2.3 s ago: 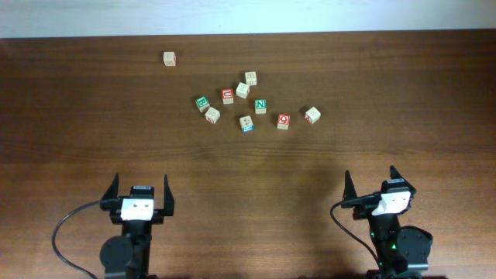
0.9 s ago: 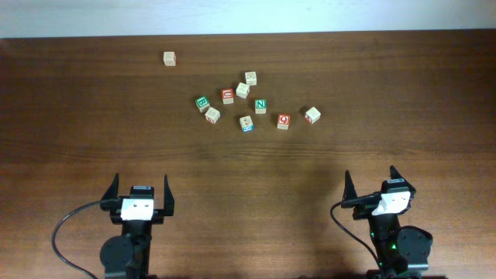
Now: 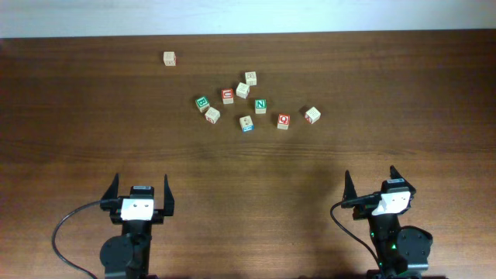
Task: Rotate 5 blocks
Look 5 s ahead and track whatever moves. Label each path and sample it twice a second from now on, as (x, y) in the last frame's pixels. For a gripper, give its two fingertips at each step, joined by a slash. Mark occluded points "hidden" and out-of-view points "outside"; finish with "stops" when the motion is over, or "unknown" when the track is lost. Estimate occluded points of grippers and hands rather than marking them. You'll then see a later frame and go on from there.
robot's left gripper: (119, 175)/(163, 176) (118, 175)/(163, 176) (118, 175)/(162, 176) (113, 154)/(160, 158) (127, 119)/(171, 130) (135, 101)/(177, 111) (142, 97)/(179, 102) (148, 88)/(184, 85) (147, 89)/(183, 86) stops
robot's right gripper: (348, 172)/(389, 167) (348, 172)/(389, 167) (348, 172)/(389, 167) (350, 168)/(391, 163) (360, 150)/(405, 143) (340, 120)/(378, 116) (331, 116)/(360, 123) (317, 91)/(341, 105) (306, 99)/(325, 113) (306, 108)/(318, 115) (305, 111)/(316, 116)

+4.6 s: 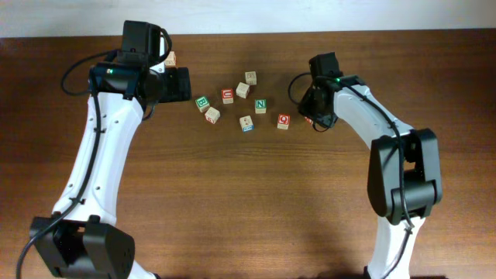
wooden block with red X: (312, 115) (311, 115) (310, 115) (310, 122) (308, 141) (309, 156) (312, 162) stops
robot's right gripper: (305, 111)/(317, 118) (305, 109)/(316, 114) (304, 108)/(315, 110) (308, 111)/(312, 111) (305, 139)/(309, 139) (307, 152)/(312, 152) (305, 160)/(320, 161) (286, 107)/(304, 110) (271, 111)/(290, 114) (276, 119)/(287, 121) (278, 125)/(287, 126)

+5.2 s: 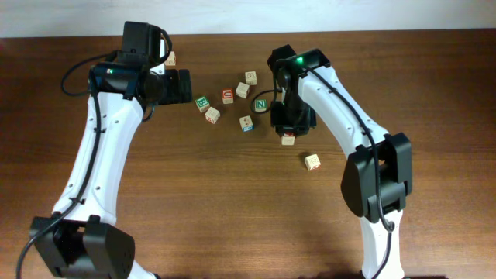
wooden block with red Q: (288, 138) (291, 162) stops
wooden block with blue side: (246, 123) (246, 123) (246, 123) (246, 123) (246, 123) hidden (262, 169) stops
robot's right gripper: (282, 136)/(292, 136) (284, 161)/(296, 160) (287, 158)/(298, 157) (247, 107)/(268, 107) (237, 125)/(251, 122) (241, 128)/(249, 126) (251, 163)/(259, 163) (256, 172)/(273, 170) (245, 106)/(267, 104) (248, 103)/(269, 101) (255, 106)/(263, 105)

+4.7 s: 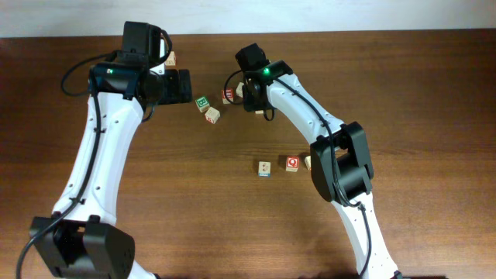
wooden block with green N: (260, 106) (257, 119) (253, 139) (250, 159) (249, 168) stops
pale wooden block with red markings: (212, 115) (212, 115) (212, 115) (212, 115) (212, 115) (212, 115) (212, 115) (212, 115) (218, 118) (248, 125) (299, 127)
robot's right gripper: (252, 103)/(267, 101) (252, 115)/(260, 114) (239, 155)/(247, 154) (243, 158)/(252, 157) (240, 166)/(258, 163) (240, 94)/(261, 95) (206, 109)/(226, 114) (206, 104)/(224, 110) (210, 112)/(223, 116) (247, 121)/(254, 122) (306, 91)/(314, 93)

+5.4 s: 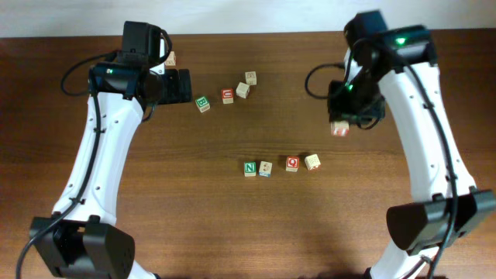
wooden block with red X: (312, 162) (308, 163) (305, 164) (292, 167) (284, 169) stops
wooden block with red Q: (292, 164) (292, 164) (291, 164) (279, 167) (271, 169) stops
pale wooden block with red markings: (339, 129) (328, 161) (319, 163) (305, 167) (298, 169) (295, 171) (296, 170) (295, 169) stops
robot's right gripper: (333, 122)/(342, 123) (321, 160)/(329, 159) (315, 158)/(322, 157) (302, 162)/(310, 163) (290, 166)/(299, 166) (290, 164)/(306, 165) (302, 174)/(309, 175) (303, 179)/(309, 180) (299, 179)/(305, 179) (307, 160)/(313, 160) (303, 169)/(310, 169)

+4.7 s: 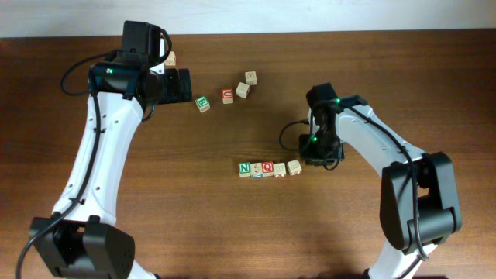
wooden block with red X: (280, 170) (280, 170) (273, 171) hidden hidden hidden hidden hidden hidden hidden (270, 171)
wooden block with blue side: (257, 170) (257, 170) (250, 170) stops
pale wooden block with red markings: (294, 167) (291, 168) (284, 170) hidden hidden hidden hidden hidden hidden hidden (281, 170)
robot's right gripper: (307, 164)/(313, 164) (299, 171)/(306, 171) (292, 173)/(298, 173) (287, 165)/(293, 165) (266, 186)/(273, 186) (267, 188)/(276, 188) (269, 187)/(278, 188) (270, 184)/(279, 185) (269, 183)/(278, 184) (265, 185)/(274, 186) (243, 150)/(249, 150)

